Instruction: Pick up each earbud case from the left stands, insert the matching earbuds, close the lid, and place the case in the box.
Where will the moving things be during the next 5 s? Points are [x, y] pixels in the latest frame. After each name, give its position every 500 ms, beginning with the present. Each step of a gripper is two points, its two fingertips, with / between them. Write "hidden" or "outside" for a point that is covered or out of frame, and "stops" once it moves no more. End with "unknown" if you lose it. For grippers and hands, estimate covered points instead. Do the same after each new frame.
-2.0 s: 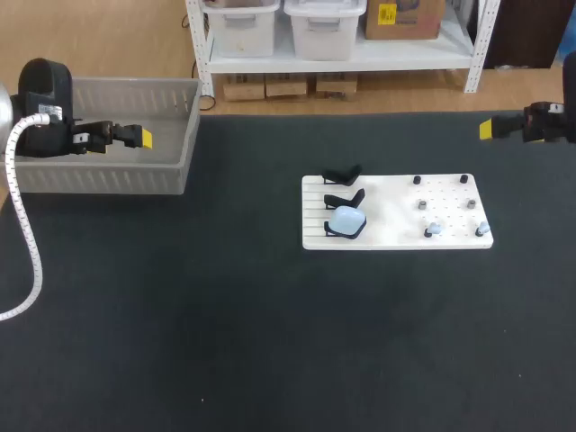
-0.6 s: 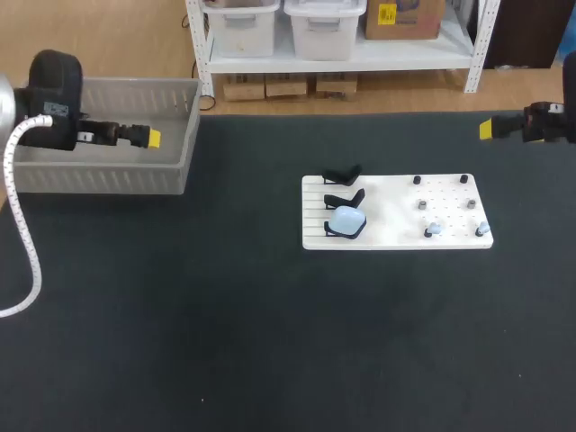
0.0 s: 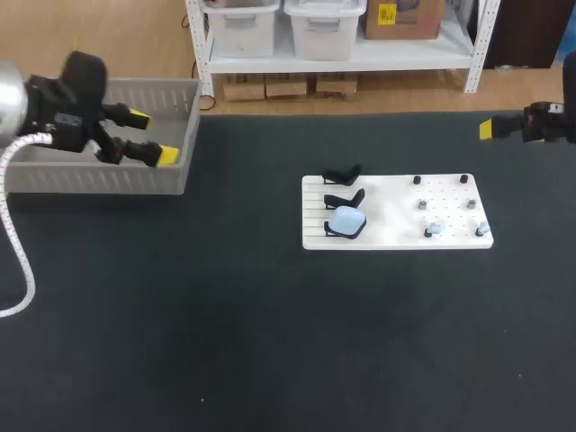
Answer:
robot's left gripper: [149, 124]/[173, 154] [193, 138]/[202, 176] [203, 141]/[210, 180] [248, 161]/[247, 205] [287, 178]/[281, 222] [300, 182]/[295, 225] [316, 197]/[312, 240] [331, 196]/[325, 241] [336, 200]/[331, 243] [335, 201]/[332, 237] [339, 205]/[337, 236]

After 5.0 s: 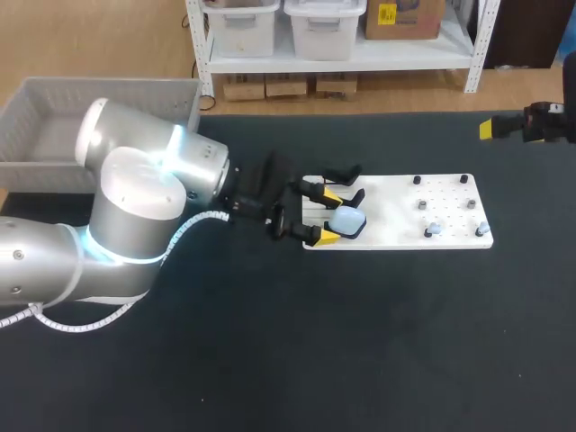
light blue earbud case: [347, 220] [347, 220] [347, 220] [351, 211] [354, 202] [352, 196] [350, 191] stops
robot's left gripper: [339, 205]/[337, 236] [343, 209]/[342, 232] [348, 214]/[346, 232] [352, 211]/[351, 223] [356, 200]/[355, 212] [352, 194]/[353, 207] [353, 189]/[354, 201] stops
robot's right gripper: [483, 134]/[524, 137] [483, 134]/[524, 137] [483, 134]/[524, 137] [483, 134]/[524, 137] [483, 134]/[524, 137] [483, 134]/[524, 137] [483, 134]/[524, 137] [483, 134]/[524, 137] [483, 134]/[523, 137] [461, 161]/[500, 151] [433, 199]/[469, 181]

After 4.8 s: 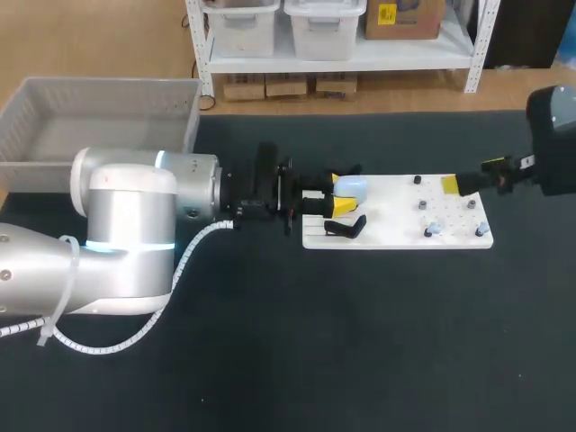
robot's right gripper: [447, 184]/[484, 171] [411, 214]/[446, 194] [377, 226]/[415, 206] [361, 218]/[400, 202] [358, 212]/[397, 198] [356, 208]/[396, 196] [358, 206]/[398, 194] [359, 202]/[400, 191] [363, 191]/[404, 181] [366, 187]/[407, 177] [362, 208]/[402, 196]

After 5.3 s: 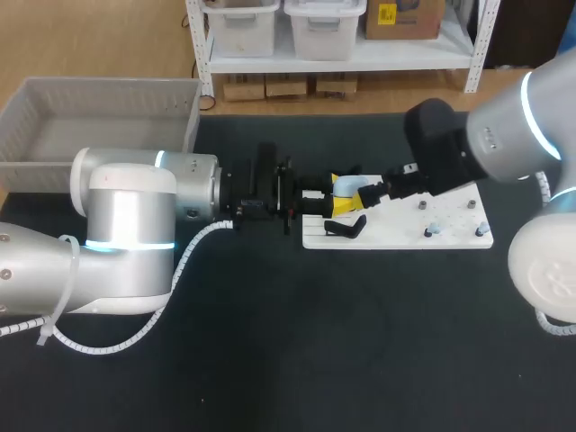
robot's right gripper: [358, 205]/[399, 194] [357, 202]/[399, 192] [359, 191]/[401, 181] [360, 174]/[402, 164] [399, 170]/[442, 154] [439, 197]/[488, 180] [459, 224]/[511, 206] [466, 236]/[520, 219] [466, 238]/[519, 221] [467, 234]/[521, 216] [472, 234]/[508, 222]

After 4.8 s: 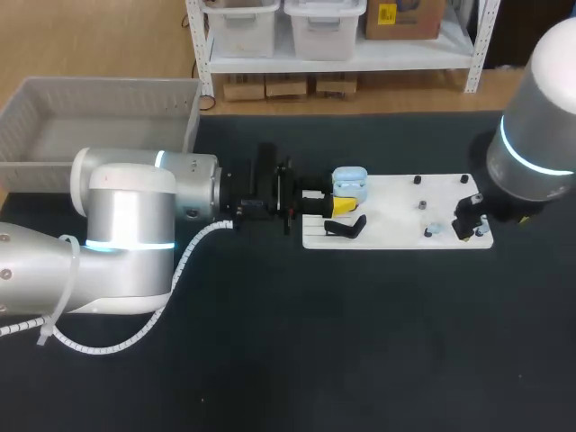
light blue earbud: [483, 229] [483, 229] [483, 229] [483, 229] [483, 229] [484, 229] [484, 228] [485, 228] [484, 218] [480, 195] [475, 192]
robot's right gripper: [466, 236]/[517, 218] [476, 235]/[501, 226] [475, 236]/[499, 227] [475, 235]/[497, 227] [474, 234]/[495, 226] [475, 234]/[493, 226] [477, 234]/[492, 228] [481, 233]/[490, 229] [483, 222]/[493, 219] [475, 198]/[485, 195] [469, 195]/[480, 192]

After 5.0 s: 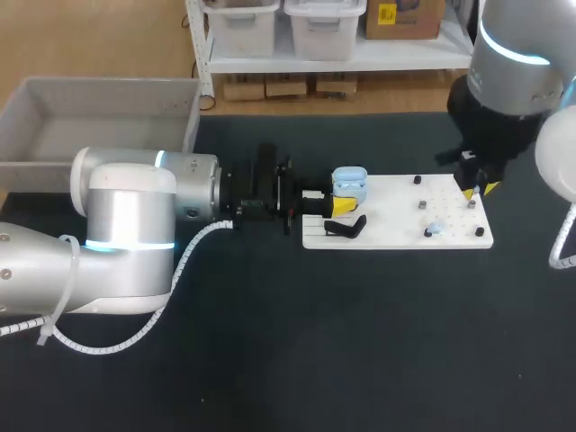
light blue earbud: [475, 192] [450, 173] [416, 177] [407, 173] [392, 171] [376, 170] [371, 174] [365, 177] stops
robot's right gripper: [469, 195]/[480, 192] [445, 176]/[457, 175] [413, 180]/[425, 181] [402, 175]/[414, 176] [388, 170]/[400, 171] [372, 173]/[384, 174] [367, 176]/[379, 177] [363, 180]/[374, 181] [360, 181]/[372, 182] stops

